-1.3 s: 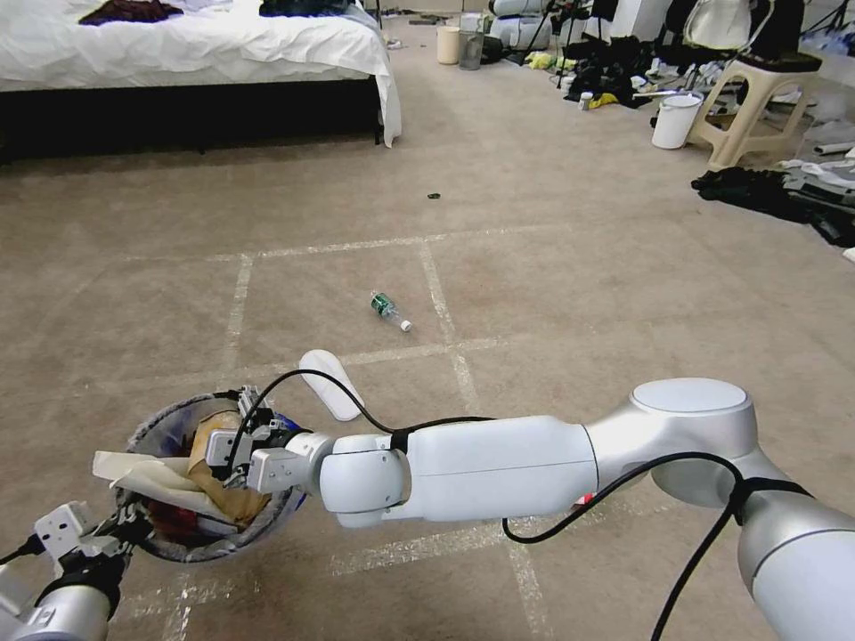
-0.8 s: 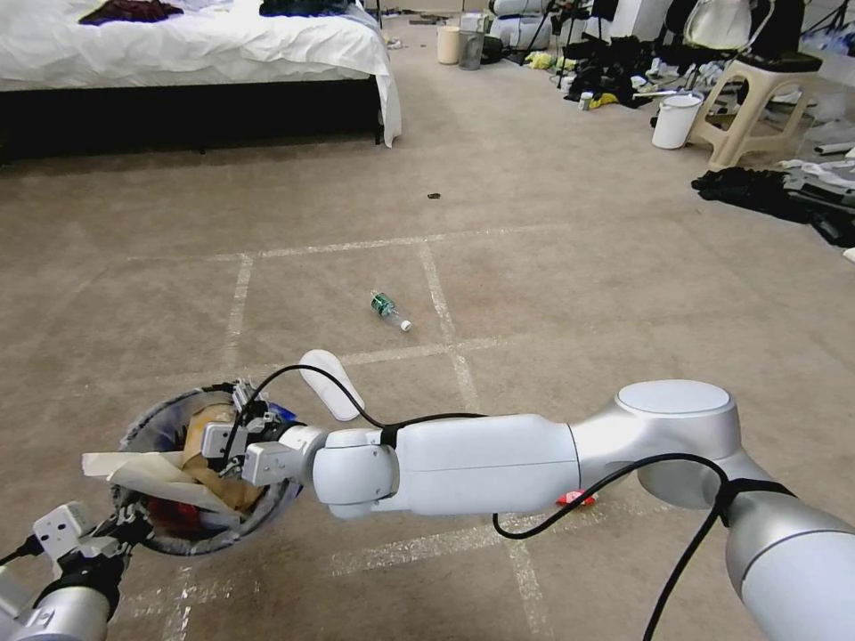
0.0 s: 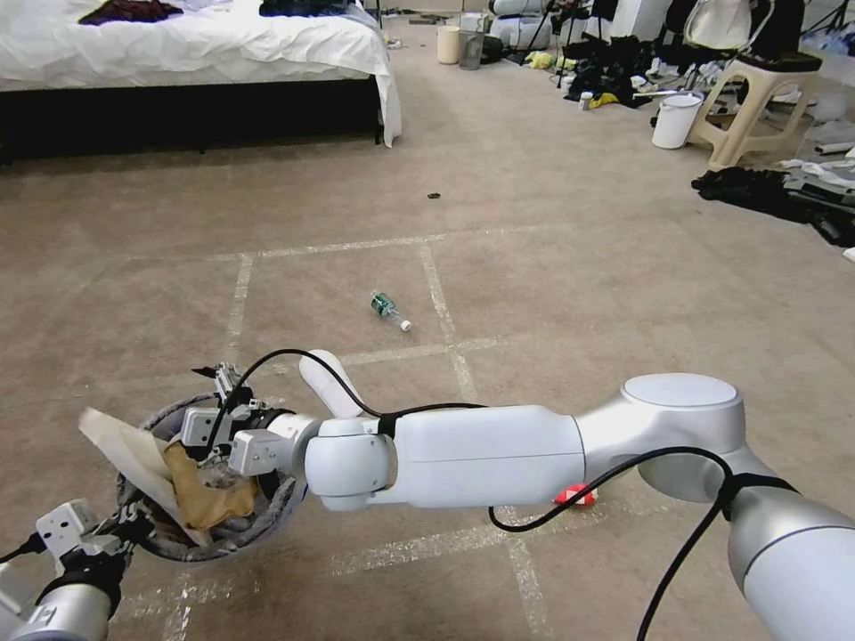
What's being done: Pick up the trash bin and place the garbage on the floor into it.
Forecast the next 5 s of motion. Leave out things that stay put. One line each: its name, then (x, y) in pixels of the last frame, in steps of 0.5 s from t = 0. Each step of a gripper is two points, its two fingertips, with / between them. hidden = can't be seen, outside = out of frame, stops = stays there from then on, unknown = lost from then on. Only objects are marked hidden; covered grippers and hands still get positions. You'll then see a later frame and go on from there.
trash bin with plastic liner: (211, 478) (212, 479) (212, 479) (213, 480) (215, 480) (217, 479) (219, 476) (224, 475) (231, 474) (236, 467) (226, 468)
white and brown paper bag: (170, 481) (176, 484) (182, 486) (188, 488) (194, 485) (197, 480) (199, 475) (204, 474) (210, 471) (215, 465) (206, 466)
crumpled clear plastic wrap: (224, 467) (233, 470) (242, 472) (249, 473) (253, 465) (257, 460) (261, 457) (267, 457) (272, 455) (278, 449) (269, 450)
robot's left gripper: (146, 490)/(147, 489) (145, 489)/(146, 488) (147, 490)/(148, 490) (148, 492)/(149, 491) (150, 492)/(151, 491) (147, 489)/(148, 489) (148, 482)/(149, 482) (153, 481)/(154, 480) (160, 478)/(161, 478) (166, 470)/(167, 470) (152, 473)/(153, 472)
robot's right gripper: (198, 366)/(181, 435) (204, 377)/(182, 451) (209, 368)/(183, 443) (222, 385)/(193, 459) (242, 390)/(206, 463) (329, 198)/(261, 235) (645, 172)/(577, 181) (736, 262)/(653, 266) (749, 283)/(664, 282) (756, 306)/(671, 300) (748, 307)/(665, 300)

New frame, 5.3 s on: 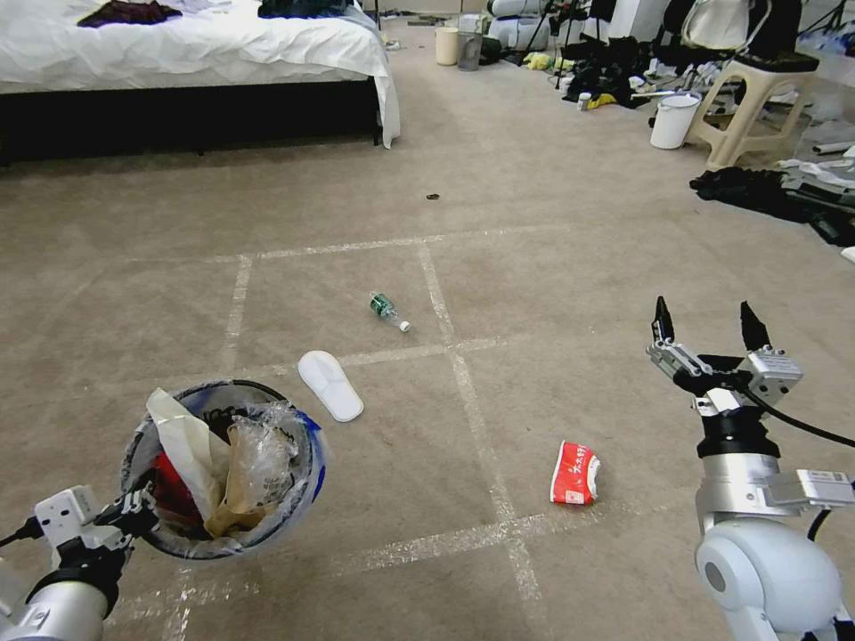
trash bin with plastic liner: (223, 470) (216, 474) (210, 479) (205, 482) (207, 482) (206, 483) (201, 485) (198, 484) (199, 479) (203, 480) (208, 481)
red paper packet: (576, 474) (560, 472) (544, 469) (532, 470) (536, 482) (536, 482) (536, 482) (536, 482) (536, 482) (483, 395) (430, 308)
white slipper: (331, 385) (313, 393) (294, 401) (279, 409) (277, 417) stops
white and brown paper bag: (202, 467) (196, 473) (190, 478) (186, 482) (189, 482) (187, 483) (182, 485) (178, 484) (179, 479) (184, 479) (189, 479)
crumpled clear plastic wrap: (265, 451) (257, 457) (250, 463) (245, 467) (247, 467) (246, 468) (241, 471) (238, 469) (239, 463) (244, 464) (248, 465)
robot's left gripper: (151, 474)/(152, 474) (147, 478)/(148, 478) (131, 490)/(131, 489) (133, 490)/(134, 490) (135, 490)/(136, 489) (138, 489)/(139, 489) (131, 494)/(132, 493) (124, 493)/(125, 492) (127, 490)/(128, 489) (130, 491)/(131, 491) (137, 490)/(138, 489)
robot's right gripper: (748, 308)/(664, 301) (741, 314)/(659, 307) (737, 319)/(656, 312) (737, 320)/(656, 313) (741, 360)/(668, 342) (696, 472)/(639, 445) (643, 467)/(595, 448) (584, 471)/(543, 457) (557, 489)/(527, 478) (548, 490)/(543, 488) (499, 337)/(499, 337)

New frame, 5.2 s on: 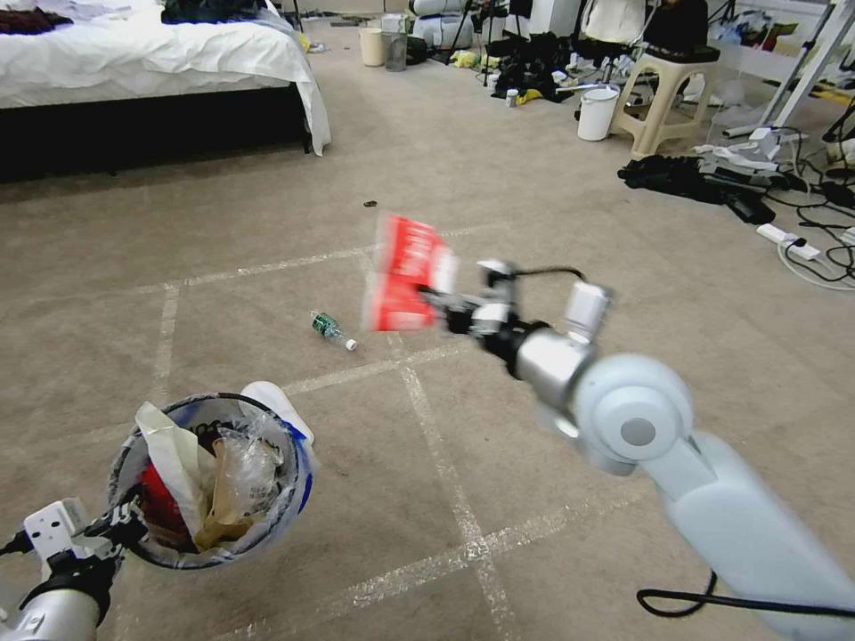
red paper packet: (409, 274) (329, 359) (250, 445) (232, 466) (230, 471) (230, 475) (228, 474) (220, 471) stops
white slipper: (277, 417) (277, 417) (277, 417) (277, 417) (277, 417) (277, 417) (277, 417) (277, 417) (301, 410) (326, 402) (353, 397)
white and brown paper bag: (191, 479) (185, 479) (179, 479) (178, 482) (179, 485) (180, 487) (178, 486) (170, 483) stops
robot's left gripper: (136, 489)/(137, 488) (129, 489)/(130, 488) (123, 490)/(124, 489) (128, 489)/(128, 489) (129, 490)/(130, 489) (134, 491)/(135, 490) (128, 489)/(129, 489) (122, 487)/(123, 487) (120, 487)/(121, 486) (117, 490)/(118, 490) (114, 493)/(115, 492)
robot's right gripper: (389, 288)/(389, 288) (251, 421)/(250, 422) (254, 455)/(254, 455) (244, 459)/(244, 460) (233, 467)/(232, 468) (254, 438)/(217, 466) (326, 232)/(250, 247) (674, 166)/(602, 166) (754, 249)/(671, 246) (741, 271)/(662, 263) (727, 271)/(651, 264)

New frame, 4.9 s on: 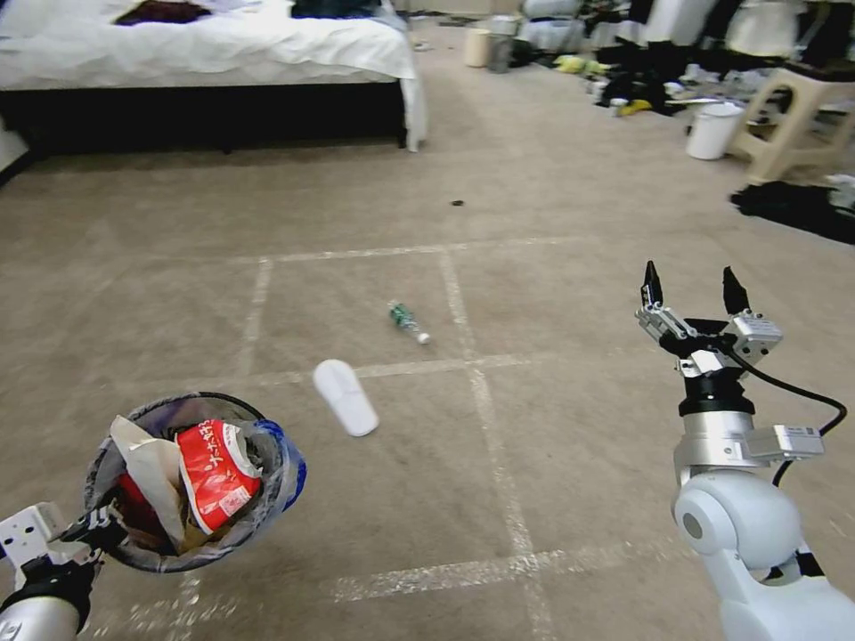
trash bin with plastic liner: (194, 482) (192, 483) (191, 484) (190, 485) (191, 484) (193, 483) (192, 481) (188, 483) (176, 486) (170, 490) (166, 493)
red paper packet: (218, 473) (216, 474) (214, 475) (212, 475) (214, 474) (215, 473) (216, 471) (212, 474) (200, 477) (194, 480) (190, 482)
white slipper: (346, 397) (381, 398) (416, 398) (450, 399) (453, 427) (456, 455) (458, 475) stops
white and brown paper bag: (164, 486) (163, 487) (162, 488) (160, 489) (162, 487) (163, 486) (163, 485) (159, 487) (147, 490) (141, 494) (136, 497)
robot's left gripper: (115, 492)/(116, 491) (111, 494)/(112, 494) (110, 492)/(111, 491) (110, 495)/(112, 494) (112, 493)/(113, 492) (113, 493)/(114, 492) (113, 491)/(114, 491) (108, 494)/(109, 493) (91, 500)/(92, 499) (81, 504)/(82, 503) (85, 507)/(86, 506)
robot's right gripper: (730, 272)/(653, 264) (719, 270)/(644, 264) (714, 274)/(639, 269) (714, 279)/(639, 273) (716, 281)/(639, 276) (713, 283)/(637, 278) (684, 285)/(613, 280) (552, 405)/(501, 397) (487, 445)/(443, 444) (477, 449)/(435, 451) (477, 457)/(436, 458)

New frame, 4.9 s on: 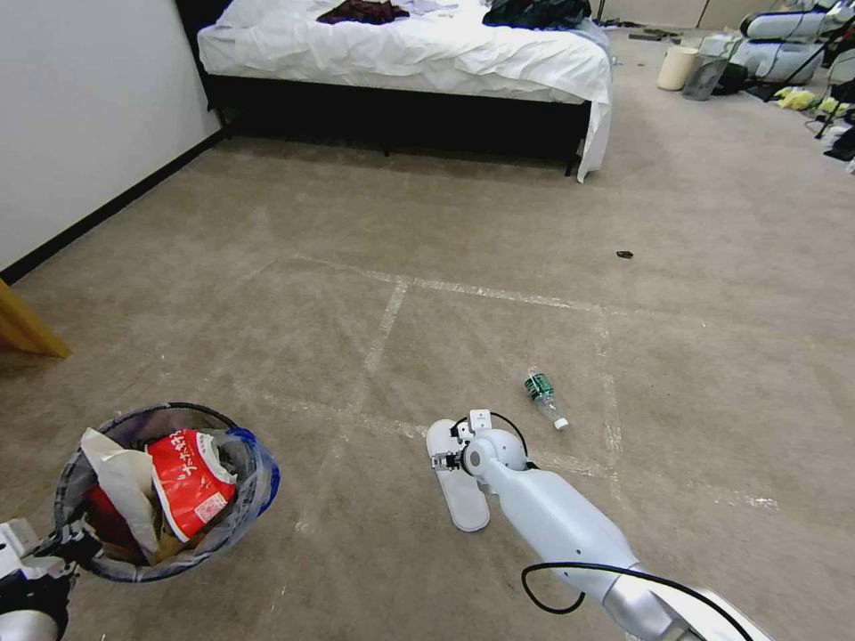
trash bin with plastic liner: (166, 493) (166, 492) (167, 491) (170, 491) (175, 489) (191, 491) (195, 487) stops
red paper packet: (190, 482) (190, 482) (191, 482) (195, 482) (199, 479) (215, 482) (220, 478) (223, 483) (227, 486) (231, 486) (234, 487)
white slipper: (458, 475) (457, 473) (456, 470) (460, 475) (445, 409) (238, 231) (101, 314) (119, 392) (136, 445) (145, 454) (140, 453)
white and brown paper bag: (136, 497) (137, 497) (138, 497) (140, 495) (146, 493) (163, 494) stops
robot's left gripper: (84, 506)/(85, 505) (85, 506)/(86, 505) (85, 506)/(86, 505) (88, 505)/(89, 504) (95, 502)/(96, 502) (111, 503)/(112, 502) (116, 499)/(116, 498) stops
robot's right gripper: (480, 456)/(438, 458) (470, 454)/(436, 456) (461, 456)/(443, 457) (453, 458)/(453, 458) (433, 371)/(433, 371) (251, 224)/(251, 224) (121, 311)/(121, 312) (141, 407)/(140, 407) (137, 440)/(137, 441) (156, 445)/(156, 446) (173, 422)/(147, 454)

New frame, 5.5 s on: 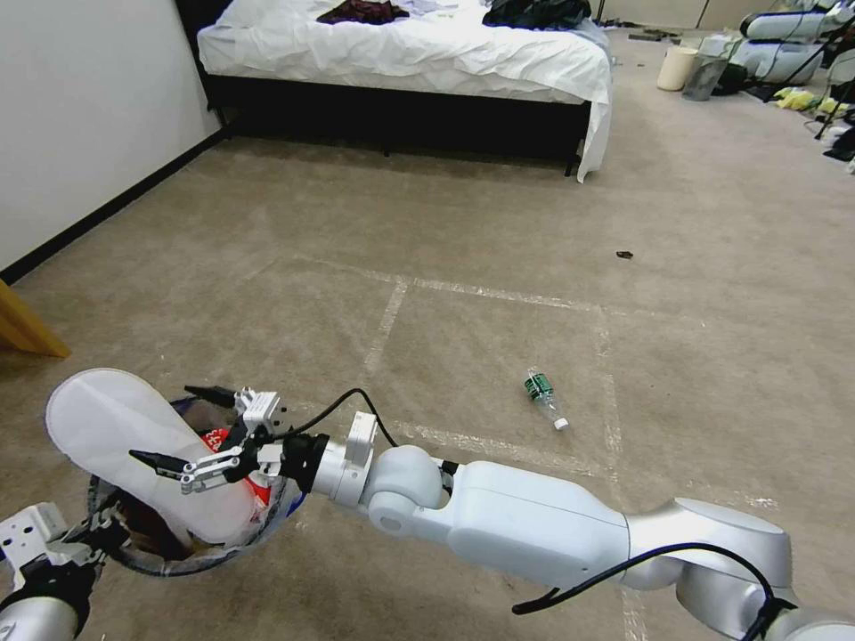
robot's right gripper: (196, 382)/(140, 445) (280, 261)/(219, 293) (598, 186)/(529, 191) (693, 237)/(616, 234) (697, 269)/(622, 261) (687, 281)/(613, 274) (677, 284)/(605, 279) (675, 281)/(603, 277) (673, 282)/(601, 277) (663, 287)/(593, 283) (549, 399)/(495, 401)

